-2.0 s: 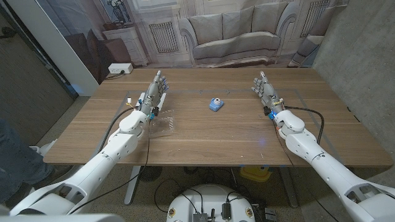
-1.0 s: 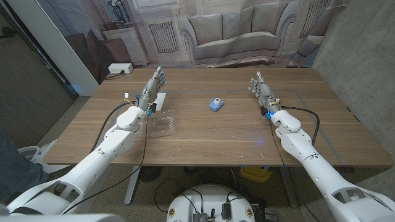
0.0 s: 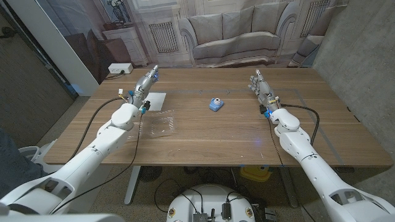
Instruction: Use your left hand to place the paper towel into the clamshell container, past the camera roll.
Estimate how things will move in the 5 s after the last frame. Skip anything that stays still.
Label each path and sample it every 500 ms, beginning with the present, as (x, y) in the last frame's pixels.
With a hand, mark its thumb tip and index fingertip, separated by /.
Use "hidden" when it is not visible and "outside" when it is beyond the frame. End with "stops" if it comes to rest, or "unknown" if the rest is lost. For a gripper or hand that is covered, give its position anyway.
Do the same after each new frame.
left robot hand: (157, 66)/(157, 70) (156, 67)/(153, 70) (156, 68)/(151, 69) (158, 69)/(151, 69) (159, 71)/(150, 69) (159, 74)/(149, 70) (159, 75)/(149, 70) (158, 77)/(148, 71) (157, 79)/(146, 73) (157, 81)/(146, 74) (158, 83)/(146, 75)

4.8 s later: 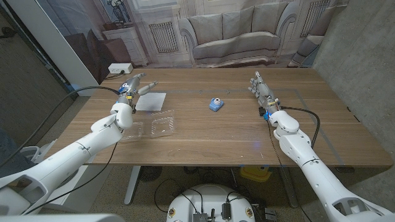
left robot hand: (157, 82)/(146, 75) (158, 84)/(146, 75) (158, 86)/(146, 77) (159, 89)/(147, 79) (161, 92)/(148, 82) (162, 94)/(149, 84) (163, 96)/(150, 86) (164, 98)/(152, 88) (164, 99)/(152, 90) stops

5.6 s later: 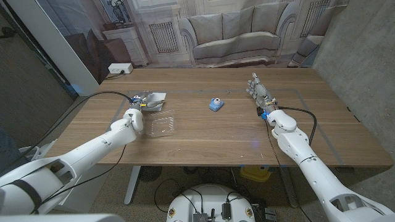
white paper towel: (151, 102) (152, 102) (154, 101) (154, 101) (152, 100) (151, 100) (149, 100) (148, 100) (147, 99) (145, 97) (144, 95)
left robot hand: (165, 101)/(152, 93) (165, 102)/(154, 96) (165, 102)/(155, 97) (160, 102)/(155, 99) (156, 101)/(154, 99) (154, 101)/(152, 99) (152, 101)/(150, 99) (150, 100)/(148, 98) (149, 99)/(147, 97) (148, 97)/(146, 95) (146, 95)/(145, 93)

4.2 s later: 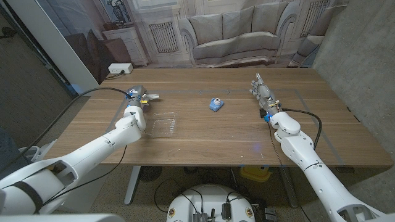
left robot hand: (149, 99)/(147, 96) (147, 97)/(146, 94) (145, 94)/(144, 92) (143, 93)/(143, 90) (144, 92)/(145, 89) (145, 91)/(146, 88) (146, 90)/(147, 87) (147, 90)/(149, 87) (148, 89)/(151, 87) (149, 90)/(152, 88) (150, 92)/(153, 91)

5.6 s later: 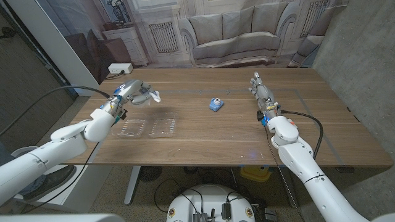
white paper towel: (150, 97) (153, 100) (158, 103) (161, 107) (162, 111) (162, 115) (161, 118) (161, 121) (161, 122) stops
left robot hand: (151, 94)/(154, 94) (154, 97)/(158, 96) (159, 101)/(163, 99) (162, 104)/(166, 103) (162, 107)/(166, 106) (162, 111)/(166, 110) (161, 114)/(166, 113) (161, 117)/(165, 115) (161, 119)/(166, 117) stops

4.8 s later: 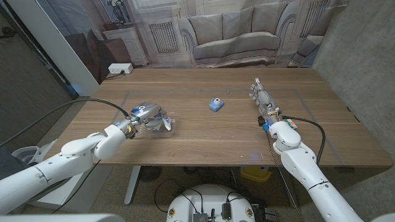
left robot hand: (162, 121)/(167, 119) (163, 121)/(168, 118) (164, 121)/(168, 118) (164, 119)/(167, 116) (164, 117)/(166, 113) (164, 117)/(166, 114) (165, 120)/(167, 114) (165, 121)/(167, 114) (165, 120)/(168, 113) (166, 119)/(168, 111) (168, 116)/(167, 108)

